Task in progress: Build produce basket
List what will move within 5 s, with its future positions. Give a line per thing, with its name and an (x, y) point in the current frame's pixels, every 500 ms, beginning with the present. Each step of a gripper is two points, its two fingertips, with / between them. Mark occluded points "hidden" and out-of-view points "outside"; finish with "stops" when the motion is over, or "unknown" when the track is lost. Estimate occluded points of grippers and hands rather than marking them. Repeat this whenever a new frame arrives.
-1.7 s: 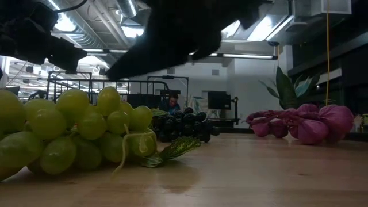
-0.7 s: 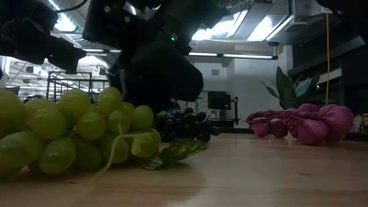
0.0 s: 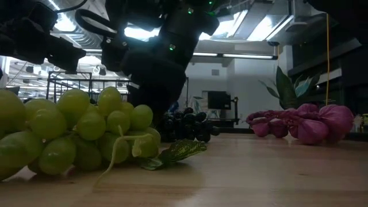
red chili pepper: hidden hidden hidden hidden hidden hidden hidden hidden hidden (134, 45) (134, 57)
robot's right gripper: (128, 146)/(129, 145) (140, 150)/(142, 148) (138, 112)/(143, 114) (75, 73)/(85, 80) (73, 73)/(85, 79) (67, 103)/(83, 106) (67, 139)/(84, 136) (76, 144)/(84, 142) (105, 87)/(109, 87) (135, 52)/(139, 49) (129, 62)/(134, 61)

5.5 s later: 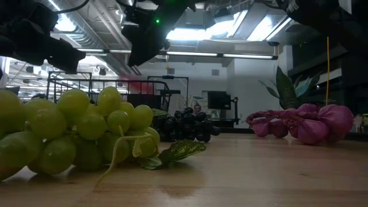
robot's right gripper: (129, 65)/(135, 64) (148, 68)/(158, 66) (201, 52)/(206, 52) (270, 71)/(266, 68) (195, 89)/(199, 95) (170, 113)/(177, 111) (170, 111)/(178, 108) (175, 134)/(185, 129) (172, 131)/(183, 129) stops

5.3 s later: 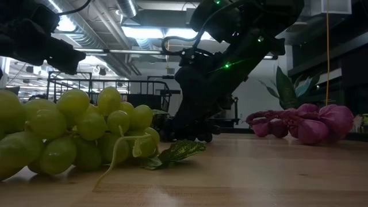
black grape bunch: (181, 126) (181, 126) (181, 126) (180, 126) (179, 126) (176, 125) (166, 117) (149, 91) (144, 56) (148, 37) (148, 24)
robot's right gripper: (170, 129)/(182, 128) (170, 129)/(182, 128) (170, 129)/(182, 128) (167, 126)/(179, 126) (169, 129)/(181, 129) (174, 130)/(180, 131) (159, 120)/(164, 123) (143, 95)/(148, 101) (149, 48)/(153, 54) (150, 34)/(154, 38) (149, 18)/(153, 23)

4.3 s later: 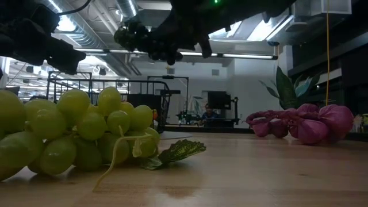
black grape bunch: (148, 43) (148, 29) (146, 25) (143, 32) (143, 52) (139, 83) (136, 102) stops
robot's right gripper: (151, 42)/(155, 47) (149, 22)/(153, 27) (151, 24)/(155, 29) (143, 34)/(147, 38) (139, 26)/(148, 38) (138, 11)/(146, 30) outside/(132, 14) outside/(120, 10) outside/(115, 25) (3, 61)/(52, 74) (97, 127)/(109, 116)

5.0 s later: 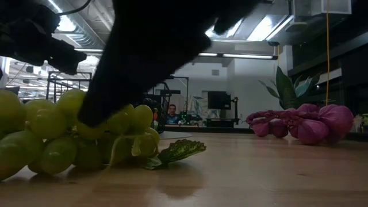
green grape bunch: (77, 133) (81, 135) (83, 134) (108, 81) (128, 46) (136, 34) (131, 48) (131, 50) (131, 68) (132, 93) (132, 102)
yellow corn cob: hidden hidden hidden (101, 110) (101, 110) (101, 110) (101, 110) (101, 110) (101, 110) (101, 104) (101, 101)
robot's right gripper: (97, 127)/(109, 116) (92, 167)/(105, 143) (93, 164)/(106, 147) (118, 88)/(122, 83) (147, 27)/(149, 24) (135, 38)/(138, 37) (137, 54)/(139, 55) (134, 52)/(136, 53) (126, 42)/(133, 48) (140, 27)/(147, 34) (203, 31)/(208, 37)

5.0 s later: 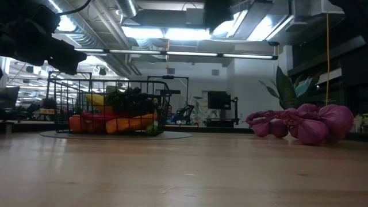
string of purple onions: (303, 124) (303, 124) (303, 124) (303, 124) (304, 124) (308, 124) (307, 121) (293, 111) (254, 88) (206, 32) (186, 24)
robot's right gripper: (203, 31)/(208, 37) (237, 11)/(237, 20) (285, 44)/(290, 52) (284, 76)/(288, 89) (289, 110)/(291, 115) (296, 135)/(299, 135) (298, 140)/(300, 139) (268, 133)/(269, 133) (215, 68)/(216, 70) outside outside

